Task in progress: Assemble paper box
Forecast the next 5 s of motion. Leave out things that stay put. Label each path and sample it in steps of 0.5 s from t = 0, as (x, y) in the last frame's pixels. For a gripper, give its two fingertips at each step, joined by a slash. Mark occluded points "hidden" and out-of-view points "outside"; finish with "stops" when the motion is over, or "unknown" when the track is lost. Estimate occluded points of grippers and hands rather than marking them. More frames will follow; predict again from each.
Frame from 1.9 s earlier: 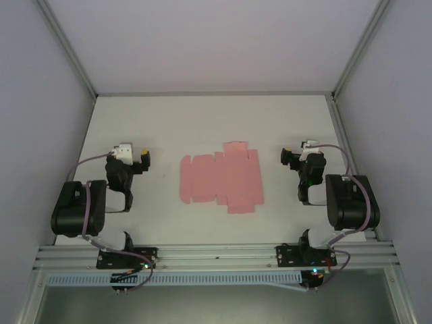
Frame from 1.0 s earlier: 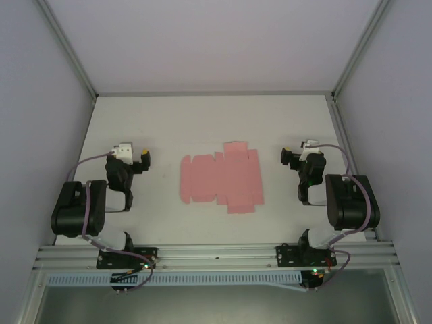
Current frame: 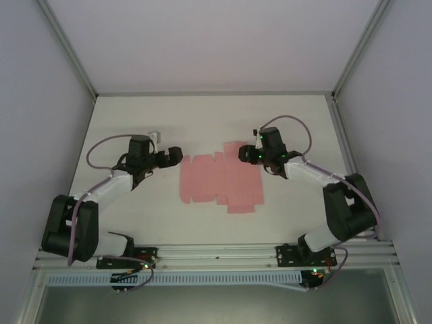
pink paper box: (223, 178) (223, 178) (222, 177) (228, 176) (227, 170) (228, 156) (231, 137) (230, 124) (219, 132) (213, 170) (215, 173)
robot's left gripper: (160, 155)/(179, 150) (175, 170)/(192, 165) (184, 173)/(200, 168) (193, 168)/(199, 166) (193, 164)/(193, 164) (196, 141)/(196, 141) (186, 131)/(186, 131) (182, 129)/(182, 129) (159, 141)/(180, 141) (151, 151)/(174, 148) (156, 142)/(179, 139)
robot's right gripper: (241, 150)/(252, 151) (243, 166)/(251, 167) (244, 165)/(251, 167) (245, 165)/(252, 167) (246, 166)/(258, 168) (269, 151)/(285, 151) (263, 146)/(271, 143) (266, 141)/(266, 141) (252, 151)/(252, 151) (248, 167)/(248, 167) (245, 156)/(245, 156)

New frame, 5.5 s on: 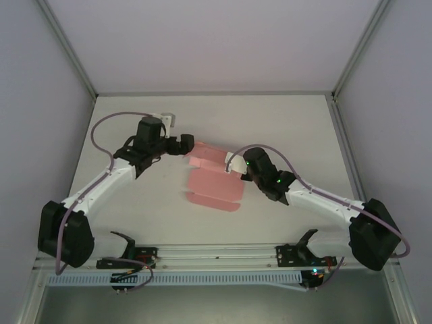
pink paper box: (217, 176) (217, 176) (217, 175) (217, 175) (213, 171) (209, 167) (207, 163) (208, 164) (210, 165) (216, 170) (225, 172)
robot's left gripper: (169, 137)/(191, 137) (181, 140)/(201, 144) (187, 138)/(210, 143) (187, 139)/(211, 142) (158, 146)/(181, 145) (150, 156)/(169, 149) (172, 146)/(184, 142) (183, 150)/(195, 148) (185, 152)/(203, 152) (175, 162)/(194, 162) (166, 162)/(186, 160)

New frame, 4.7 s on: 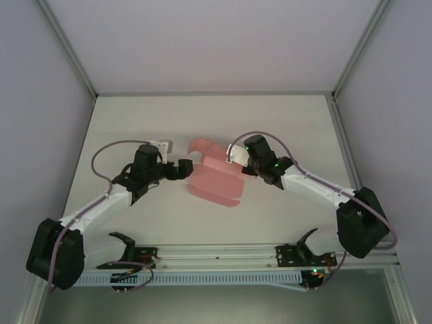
pink paper box: (219, 173) (229, 172) (228, 174) (229, 173) (230, 175) (229, 178) (229, 182) (228, 183) (228, 183) (225, 181) (223, 179)
robot's left gripper: (171, 162)/(191, 162) (160, 160)/(180, 157) (159, 148)/(178, 143) (179, 141)/(196, 142) (189, 152)/(205, 158) (196, 157)/(206, 163) (202, 159)/(212, 168) (206, 158)/(214, 164) (204, 159)/(212, 164) (209, 159)/(209, 159) (206, 157)/(206, 157)
robot's right gripper: (245, 153)/(245, 153) (250, 149)/(250, 148) (247, 151)/(247, 151) (246, 150)/(246, 150) (247, 152)/(247, 152) (245, 155)/(245, 155) (244, 158)/(244, 158) (243, 159)/(243, 159) (243, 161)/(243, 160) (242, 160)/(242, 160) (239, 160)/(239, 160)

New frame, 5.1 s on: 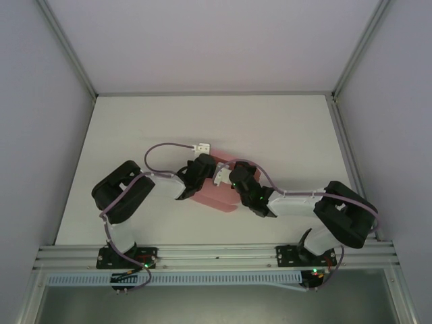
pink paper box: (222, 179) (221, 180) (217, 177) (213, 171) (212, 170) (213, 170) (214, 169) (214, 168) (214, 168) stops
robot's left gripper: (205, 157)/(206, 157) (200, 158)/(205, 158) (205, 158)/(205, 158) (192, 151)/(192, 151) (194, 149)/(194, 149) (195, 149)/(196, 149) (193, 150)/(194, 150) (193, 149)/(193, 149) (193, 149)/(194, 149) stops
robot's right gripper: (238, 160)/(238, 160) (237, 161)/(237, 161) (238, 162)/(239, 161) (245, 148)/(270, 133) (243, 142)/(268, 131) (231, 146)/(255, 135) (243, 149)/(267, 144) (254, 159)/(279, 157) (249, 159)/(273, 156) (242, 158)/(265, 153) (227, 158)/(250, 151)

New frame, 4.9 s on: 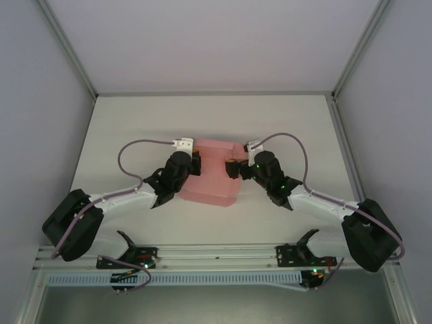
pink paper box: (213, 171) (211, 169) (209, 167) (207, 169) (204, 171) (205, 170) (207, 169) (214, 166) (217, 161) (214, 160) (211, 164)
robot's right gripper: (228, 159)/(250, 152) (242, 155)/(267, 148) (271, 152)/(292, 152) (246, 154)/(259, 148) (230, 162)/(238, 156) (225, 157)/(234, 152) (229, 162)/(237, 156) (230, 147)/(233, 145) (237, 137)/(238, 137) (237, 136)/(238, 135) (230, 141)/(241, 138)

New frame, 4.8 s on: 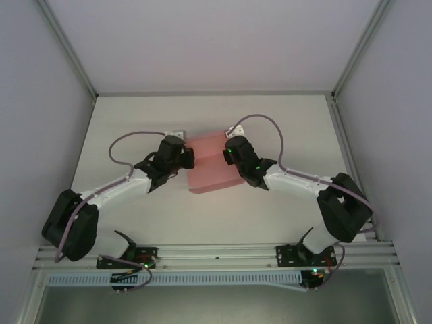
pink paper box: (213, 162) (209, 166) (206, 171) (199, 175) (208, 177) (211, 177) (211, 177) (204, 170) (200, 161) (217, 160) (217, 160)
robot's left gripper: (190, 151)/(190, 151) (190, 150)/(190, 150) (198, 148)/(198, 148) (205, 155)/(205, 155) (216, 162)/(216, 167) (223, 146)/(222, 170) (173, 120)/(197, 129) (149, 149)/(172, 147) (144, 150)/(168, 146) (148, 147)/(171, 145) (175, 137)/(194, 146)
robot's right gripper: (232, 141)/(237, 140) (224, 147)/(245, 137) (237, 144)/(260, 136) (274, 151)/(297, 157) (275, 157)/(297, 164) (269, 160)/(291, 164) (237, 161)/(257, 155) (210, 166)/(223, 156) (219, 162)/(219, 161) (234, 169)/(235, 169) (230, 155)/(254, 150)

